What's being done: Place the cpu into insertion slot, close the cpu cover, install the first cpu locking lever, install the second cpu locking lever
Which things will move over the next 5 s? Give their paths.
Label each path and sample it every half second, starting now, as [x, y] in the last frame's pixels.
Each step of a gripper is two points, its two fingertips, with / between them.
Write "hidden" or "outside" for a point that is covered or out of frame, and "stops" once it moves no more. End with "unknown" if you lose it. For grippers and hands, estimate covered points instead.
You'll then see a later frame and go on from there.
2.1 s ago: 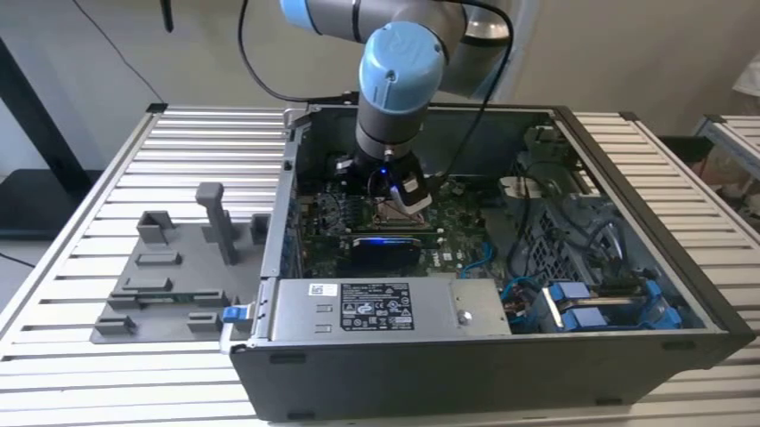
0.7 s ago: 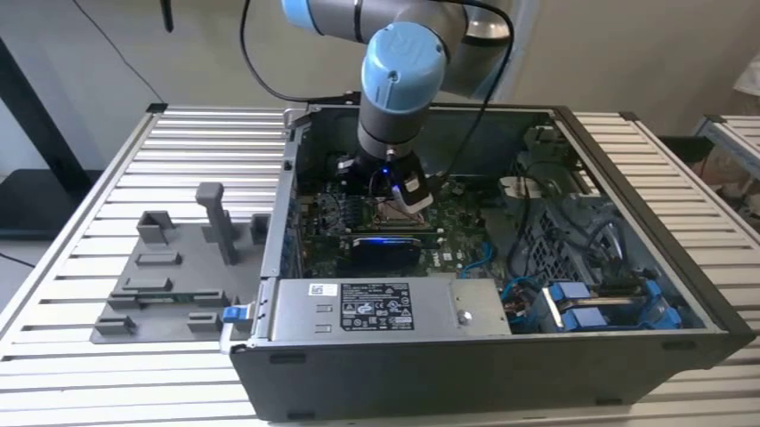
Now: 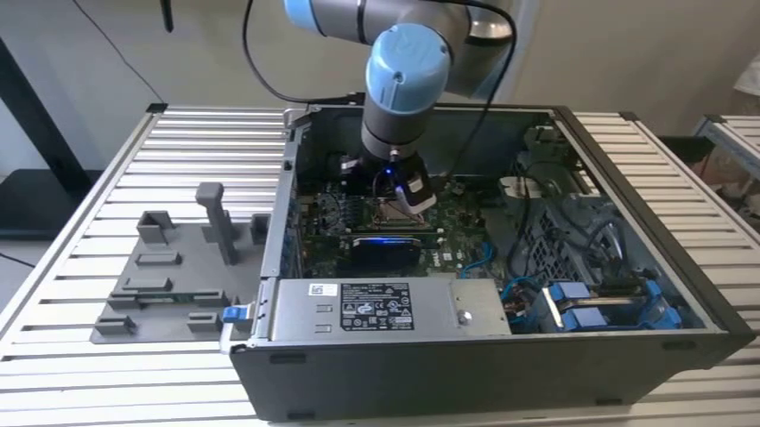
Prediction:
metal CPU locking lever: [381, 187] [383, 188] [386, 189] [389, 191] [391, 192] stops
gripper: [376, 195]/[376, 195] [378, 195]/[378, 195] [381, 196]/[380, 196] [384, 196]/[384, 196] [387, 196]/[387, 196] [391, 196]/[390, 196] [394, 196]/[394, 196] [398, 196]/[398, 196] stops

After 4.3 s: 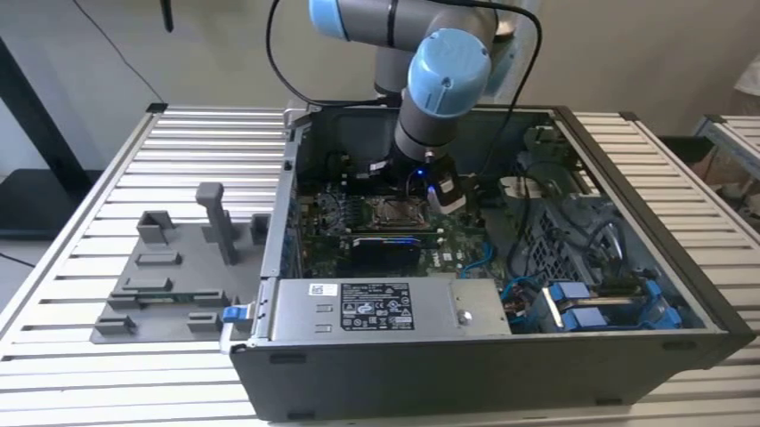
metal CPU locking lever: [397, 196] [396, 194] [395, 192] [394, 190] [393, 189] [391, 189] [385, 187] stops
gripper: [400, 195]/[400, 195] [400, 195]/[400, 195] [400, 192]/[400, 192] [400, 188]/[400, 188] [399, 183]/[398, 183] [392, 182]/[392, 182] [382, 182]/[382, 182] [377, 185]/[377, 185] [375, 187]/[375, 187] stops

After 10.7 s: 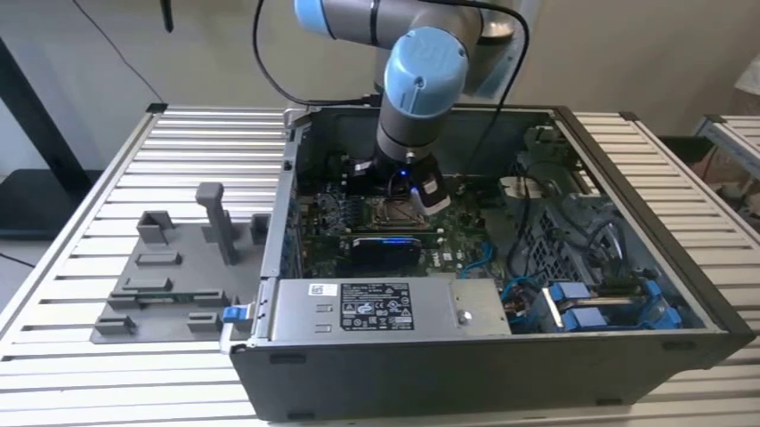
gripper: [389, 195]/[389, 195] [392, 195]/[391, 195] [394, 196]/[394, 196] [396, 195]/[396, 195] [397, 194]/[397, 194] [397, 194]/[397, 194] [397, 190]/[396, 190] [392, 188]/[391, 188] [379, 188]/[378, 188] [374, 189]/[374, 189] [372, 190]/[372, 190]

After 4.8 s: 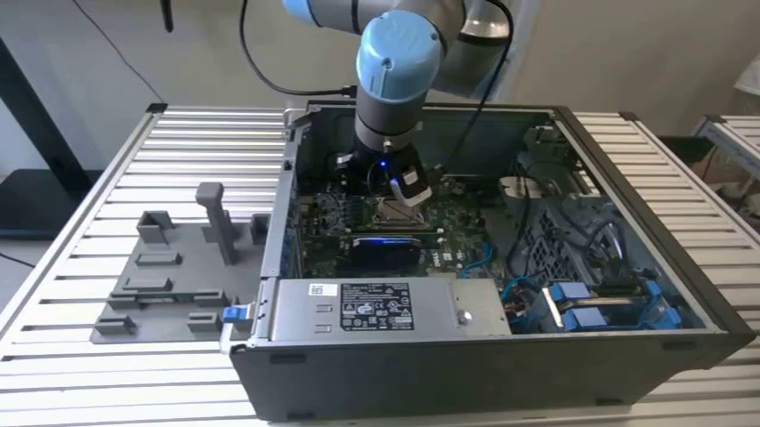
gripper: [373, 190]/[372, 190] [372, 192]/[371, 192] [372, 192]/[371, 192] [372, 193]/[372, 193] [374, 194]/[374, 194] [377, 194]/[376, 194] [379, 194]/[379, 194] [382, 194]/[382, 194] [385, 195]/[385, 195] stops

